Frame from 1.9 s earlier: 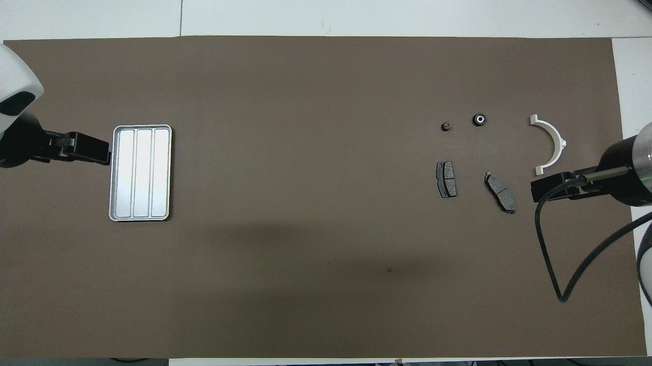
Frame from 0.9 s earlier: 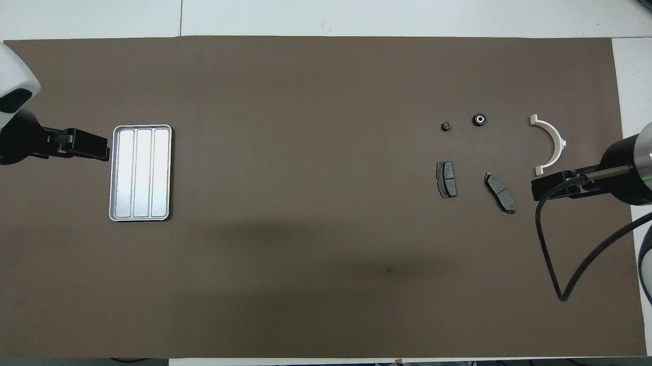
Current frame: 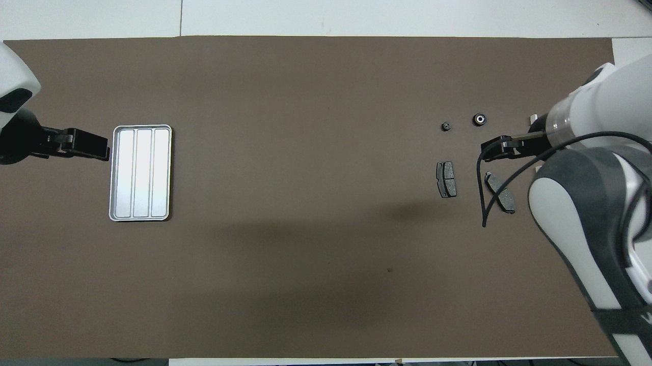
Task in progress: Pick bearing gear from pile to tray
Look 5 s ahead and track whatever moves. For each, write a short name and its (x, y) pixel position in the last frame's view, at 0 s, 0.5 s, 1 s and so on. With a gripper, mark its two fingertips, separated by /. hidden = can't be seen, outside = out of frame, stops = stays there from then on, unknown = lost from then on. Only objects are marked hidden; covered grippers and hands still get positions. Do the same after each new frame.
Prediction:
robot's right gripper: (523, 148)/(478, 150) (472, 134)/(439, 131) (465, 130)/(434, 125) (459, 127)/(438, 123) (451, 126)/(443, 124) (460, 128)/(450, 126) (420, 142)/(409, 139) (314, 181)/(306, 175) (299, 192)/(292, 186) (301, 188)/(294, 182) (321, 190)/(296, 168)

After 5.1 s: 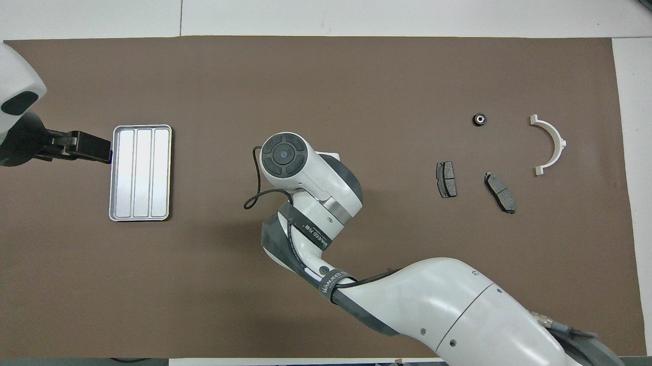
small black bearing gear: hidden (295, 187) hidden hidden hidden hidden hidden (123, 174) (138, 186) stops
robot's left gripper: (110, 159)/(54, 159) (246, 173)/(202, 178) (302, 187)/(267, 192) (305, 189)/(271, 193) (299, 188)/(280, 190) (291, 182)/(282, 183) (163, 143)/(153, 143) (130, 176)/(121, 176) (142, 188)/(134, 187) (148, 189)/(133, 187) (146, 176)/(109, 172)
robot's right gripper: (330, 183)/(302, 160) (449, 124)/(409, 111) (515, 120)/(477, 107) (506, 124)/(472, 112) (496, 126)/(465, 114) (487, 122)/(475, 118) (486, 127)/(474, 123) (407, 143)/(393, 136) (313, 176)/(303, 165) (297, 180)/(288, 170) (299, 180)/(289, 169)

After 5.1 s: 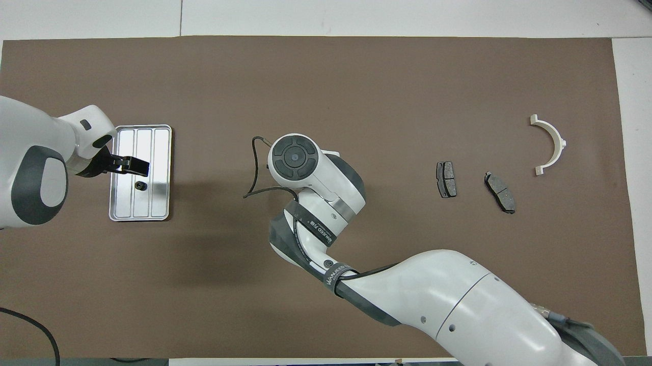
large black bearing gear: hidden (294, 176) (294, 176) hidden hidden hidden hidden hidden (125, 156) (141, 162) (143, 167)
robot's left gripper: (144, 171)/(106, 168) (202, 155)/(161, 160) (303, 175)/(266, 183) (309, 166)/(276, 173) (306, 164)/(278, 170) (303, 168)/(276, 174) (297, 170)/(284, 173) (233, 151)/(219, 152) (131, 150)/(117, 150) (146, 158)/(133, 158) (148, 163)/(135, 163)
robot's right gripper: (301, 179)/(290, 168) (344, 149)/(318, 120) (407, 121)/(372, 99) (452, 108)/(412, 98) (515, 108)/(471, 113) (606, 153)/(548, 159) (619, 177)/(559, 181) stops

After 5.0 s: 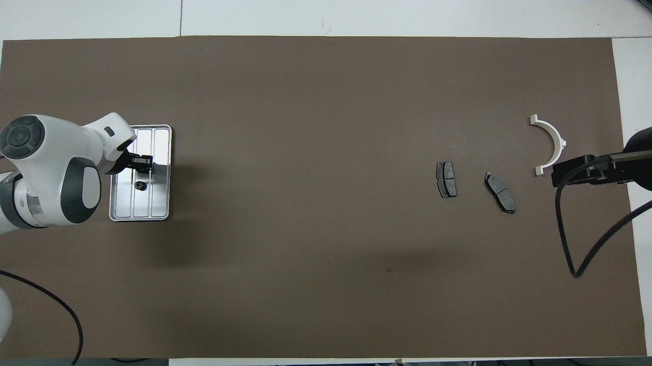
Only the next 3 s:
robot's left gripper: (148, 163)/(135, 163) (125, 139)/(85, 138) (47, 116)/outside (61, 166)/(1, 172) (63, 176)/(2, 181) (66, 166)/(6, 171) (70, 166)/(10, 170)

